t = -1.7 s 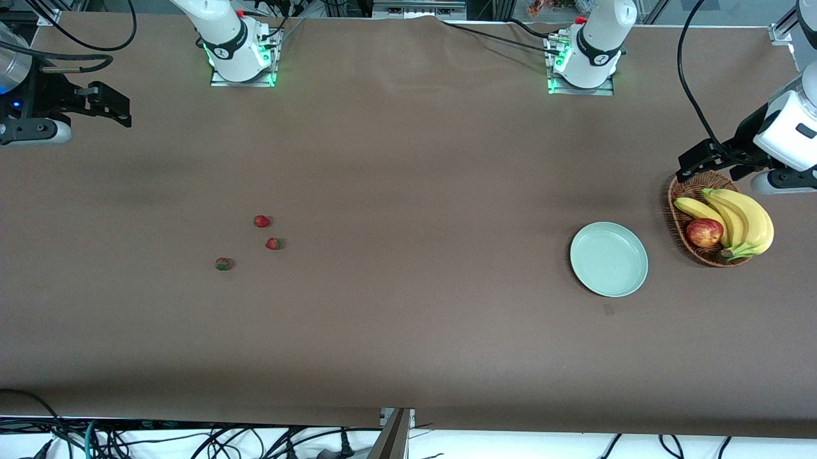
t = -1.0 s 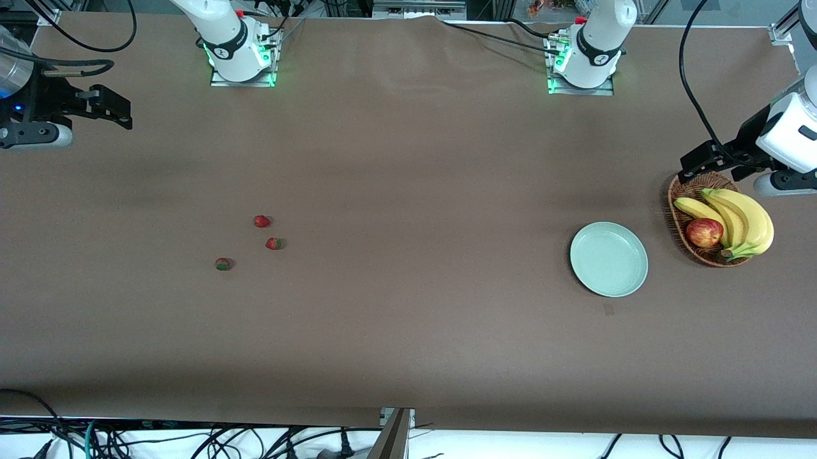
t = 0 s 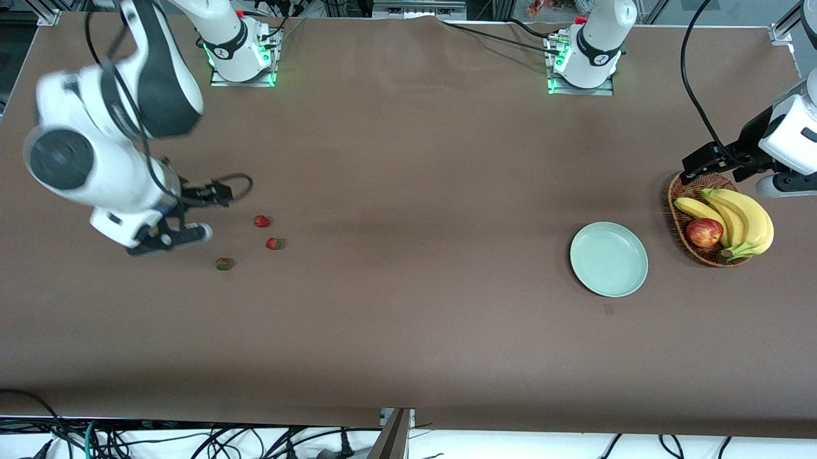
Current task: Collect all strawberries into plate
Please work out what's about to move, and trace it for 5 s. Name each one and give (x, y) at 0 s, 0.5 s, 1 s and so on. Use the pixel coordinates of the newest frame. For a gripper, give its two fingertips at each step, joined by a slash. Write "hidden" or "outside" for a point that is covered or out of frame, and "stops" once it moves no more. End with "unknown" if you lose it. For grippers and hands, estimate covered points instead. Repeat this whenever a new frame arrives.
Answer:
red strawberry with green top: (273, 244) (273, 244) hidden hidden hidden hidden hidden hidden hidden (481, 232) (495, 228)
robot's left gripper: (683, 180)/(731, 177) (683, 181)/(732, 177) (683, 181)/(732, 177) (683, 181)/(732, 177) (683, 181)/(732, 177) (683, 181)/(732, 177) (683, 181)/(732, 177) (683, 181)/(732, 178) (683, 181)/(731, 178) (659, 191)/(705, 189) (591, 203)/(633, 206)
robot's right gripper: (177, 211)/(221, 201) (233, 257)/(268, 250) (248, 249)/(281, 243) (255, 246)/(288, 241) (257, 246)/(289, 241) (267, 245)/(281, 243) (289, 250)/(303, 249) (388, 247)/(402, 249) (451, 239)/(465, 241) (462, 237)/(485, 239) (386, 263)/(421, 268)

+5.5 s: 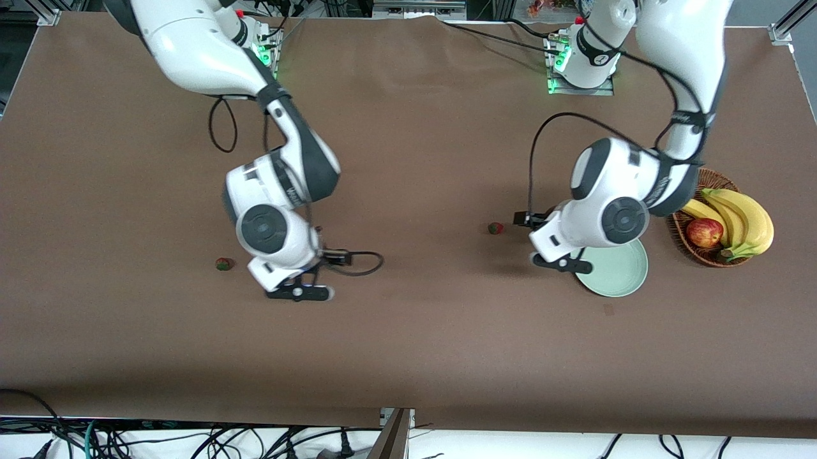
bright red strawberry: hidden hidden hidden hidden hidden hidden (319, 241) (361, 237) (430, 230) (480, 224) hidden
robot's left gripper: (519, 221)/(554, 228) (479, 219)/(511, 228) (482, 221)/(510, 229) (489, 225)/(502, 229) (542, 230)/(556, 233) (616, 245)/(629, 251) (611, 247)/(623, 253) (606, 247)/(631, 260) (596, 259)/(630, 276) (572, 258)/(604, 274) (547, 253)/(578, 269)
robot's right gripper: (298, 261)/(336, 263) (241, 260)/(277, 258) (245, 237)/(279, 235) (246, 226)/(279, 224) (251, 223)/(275, 221) (254, 220)/(268, 219) (271, 237)/(285, 236) (383, 235)/(396, 237) (460, 228)/(472, 230) (465, 231)/(485, 234) (394, 262)/(429, 266)

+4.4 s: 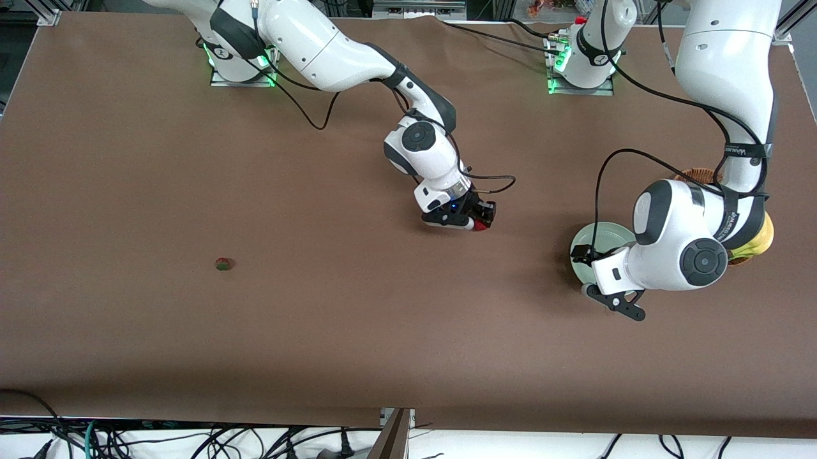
dark leafy strawberry: (223, 264) (223, 264) (223, 264) (223, 264) (223, 264) (223, 264) hidden hidden hidden hidden (484, 232)
robot's left gripper: (576, 258)/(608, 275) (561, 256)/(592, 272) (489, 241)/(523, 251) (469, 234)/(502, 240) (477, 237)/(497, 240) (484, 242)/(496, 244) (554, 244)/(566, 248) (593, 240)/(603, 245) (585, 239)/(613, 252) (567, 242)/(599, 259) (554, 240)/(586, 257)
robot's right gripper: (473, 224)/(488, 226) (419, 256)/(452, 261) (304, 276)/(340, 274) (203, 282)/(238, 273) (206, 274)/(239, 266) (208, 271)/(239, 263) (216, 264)/(227, 262) (259, 259)/(270, 258) (380, 249)/(391, 251) (458, 230)/(468, 233) (440, 241)/(466, 249)

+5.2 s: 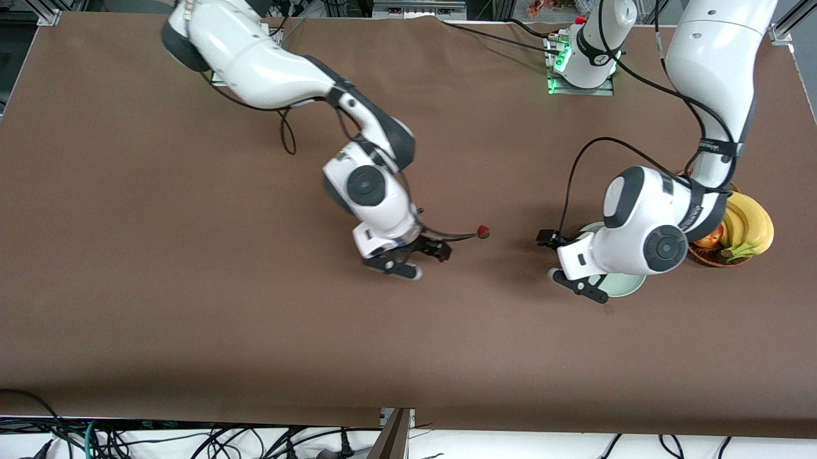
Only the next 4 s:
dark leafy strawberry: (484, 232) hidden hidden hidden hidden hidden hidden hidden (587, 272)
robot's left gripper: (539, 242)/(570, 258) (474, 230)/(507, 237) (464, 228)/(495, 231) (475, 232)/(486, 233) (534, 248)/(546, 251) (587, 266)/(598, 270) (575, 265)/(605, 279) (606, 222)/(650, 241) (653, 177)/(704, 186)
robot's right gripper: (403, 251)/(437, 259) (294, 255)/(333, 255) (185, 236)/(230, 228) (67, 191)/(121, 182) (53, 146)/(105, 149) (90, 143)/(144, 143) (86, 123)/(143, 121) (65, 126)/(120, 129) (75, 127)/(130, 128)

